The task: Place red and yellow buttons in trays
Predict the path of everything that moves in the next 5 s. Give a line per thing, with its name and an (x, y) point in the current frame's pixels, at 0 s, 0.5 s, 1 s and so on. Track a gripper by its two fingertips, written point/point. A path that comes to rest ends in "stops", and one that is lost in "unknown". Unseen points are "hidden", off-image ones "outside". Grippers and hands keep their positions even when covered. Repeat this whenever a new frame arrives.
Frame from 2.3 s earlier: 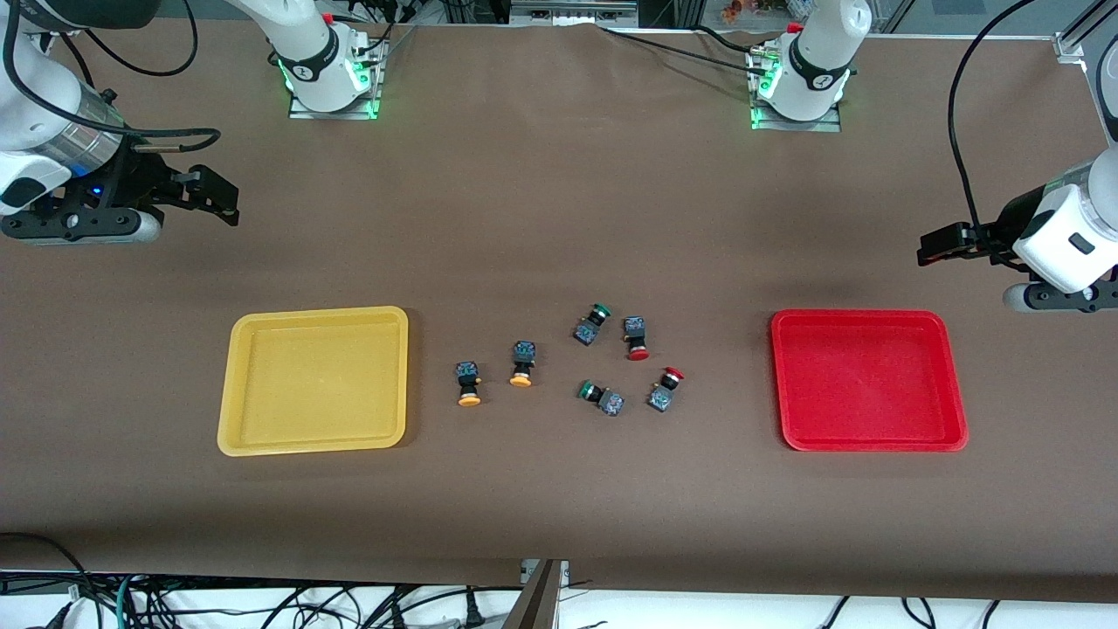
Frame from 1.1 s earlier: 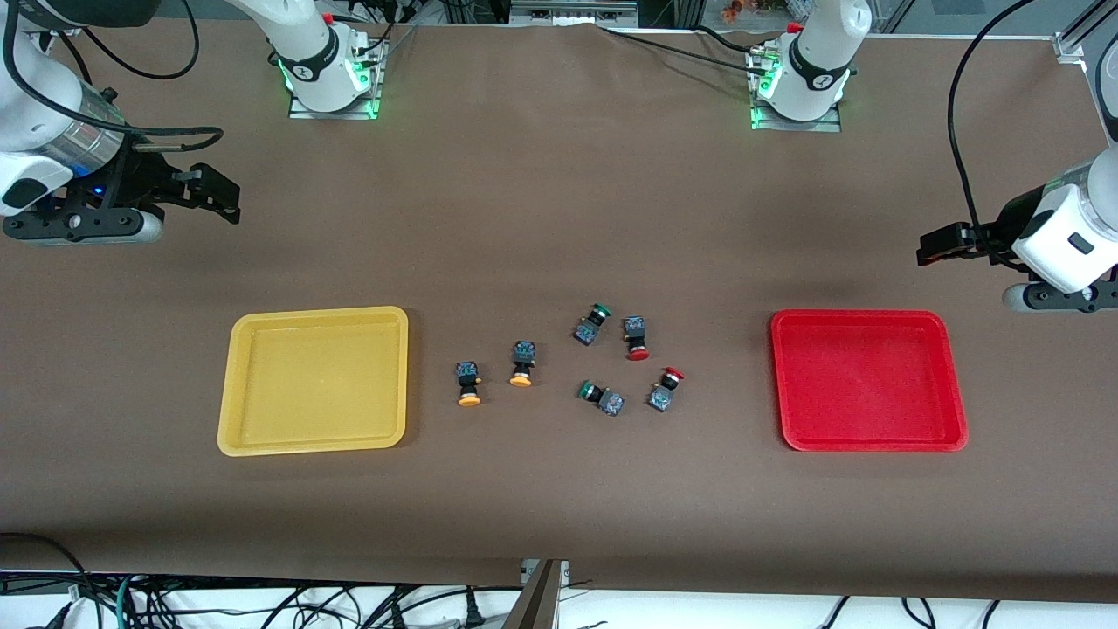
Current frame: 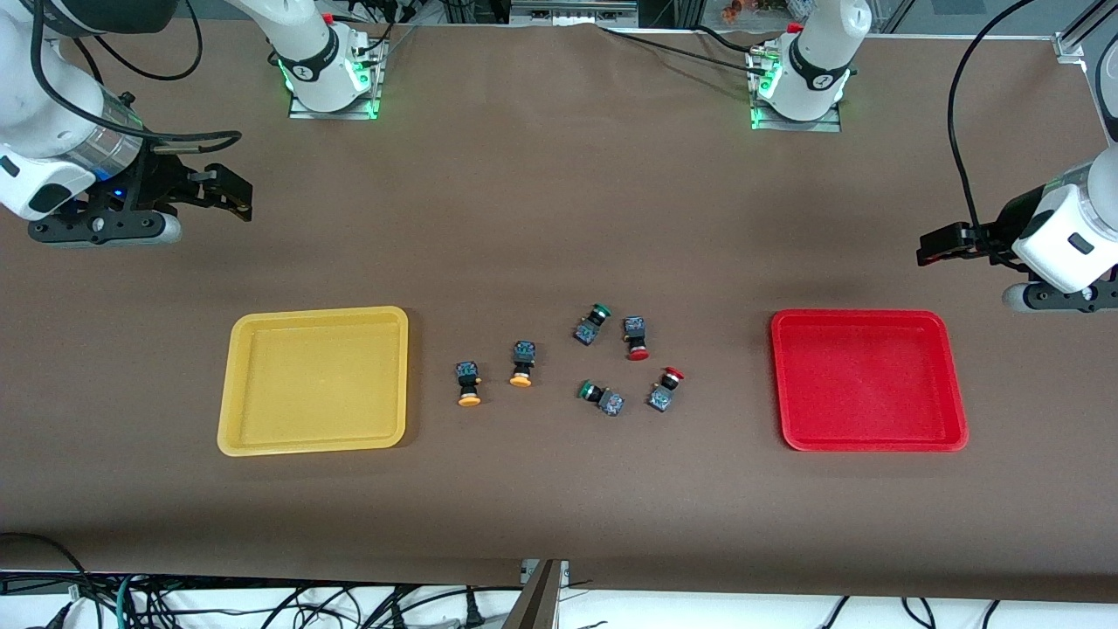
yellow push button: (468, 383) (468, 383) (468, 383) (468, 383) (468, 383) (468, 383) (468, 383) (468, 383) (441, 385) (370, 392) (313, 397)
robot's left gripper: (921, 258)/(987, 256) (921, 258)/(987, 256) (921, 258)/(987, 256) (921, 258)/(987, 256) (921, 258)/(987, 256) (905, 277)/(969, 276) (785, 361)/(838, 367) (677, 382)/(725, 391) (613, 349)/(660, 345) (619, 338)/(665, 332) (618, 334)/(661, 326)
robot's right gripper: (178, 218)/(246, 215) (177, 219)/(245, 215) (186, 221)/(252, 213) (187, 222)/(253, 214) (247, 260)/(306, 250) (402, 357)/(451, 354) (439, 384)/(484, 383) (462, 379)/(487, 379) (450, 386)/(470, 386) (367, 396)/(389, 393) (302, 396)/(330, 392)

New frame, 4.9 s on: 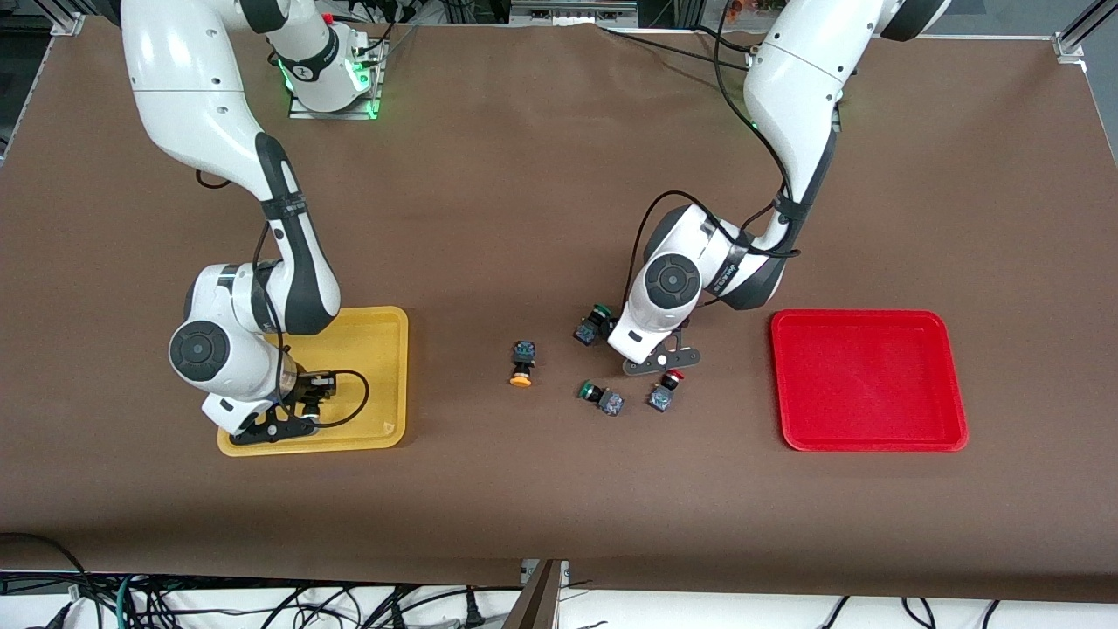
yellow push button: (522, 363) (522, 363) (522, 363) hidden hidden hidden (377, 376) stops
red push button: hidden hidden hidden (873, 363) (897, 363) (915, 363) stops
robot's left gripper: (617, 334)/(661, 327) (623, 331)/(651, 327) (644, 334)/(664, 332) (829, 356)/(852, 356) (906, 358)/(927, 357) (902, 357)/(921, 356) (873, 369)/(916, 371) (752, 384)/(800, 400) (657, 386)/(702, 405) (636, 386)/(677, 407) (659, 403)/(678, 412)
robot's right gripper: (304, 397)/(326, 393) (329, 389)/(376, 387) (456, 354)/(502, 363) (513, 348)/(554, 356) (508, 359)/(528, 362) (383, 375)/(405, 374) (365, 369)/(387, 368) (347, 370)/(393, 368) (293, 334)/(348, 331) (236, 258)/(297, 252) (200, 263)/(262, 259)

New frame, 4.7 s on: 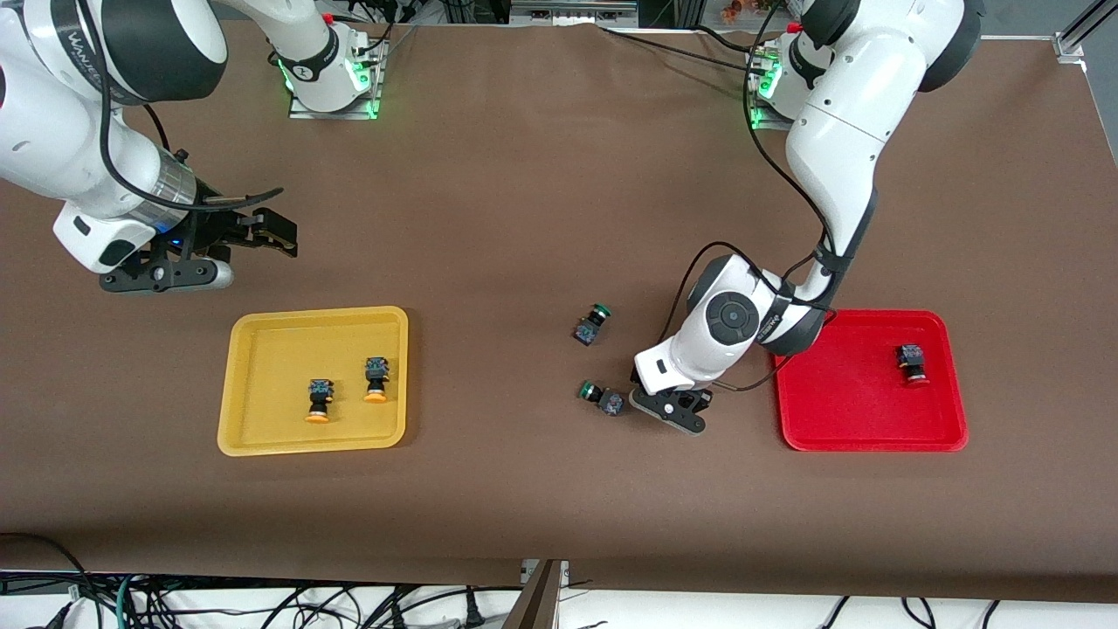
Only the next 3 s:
robot's left gripper: (641, 390)/(672, 406) (703, 418)/(723, 425) (813, 389)/(835, 393) (829, 367)/(851, 368) (845, 373)/(896, 376) (895, 350)/(960, 354) (935, 264)/(1009, 266)
robot's right gripper: (229, 256)/(291, 251) (185, 267)/(246, 262) (167, 251)/(230, 244) (149, 248)/(217, 242) stops

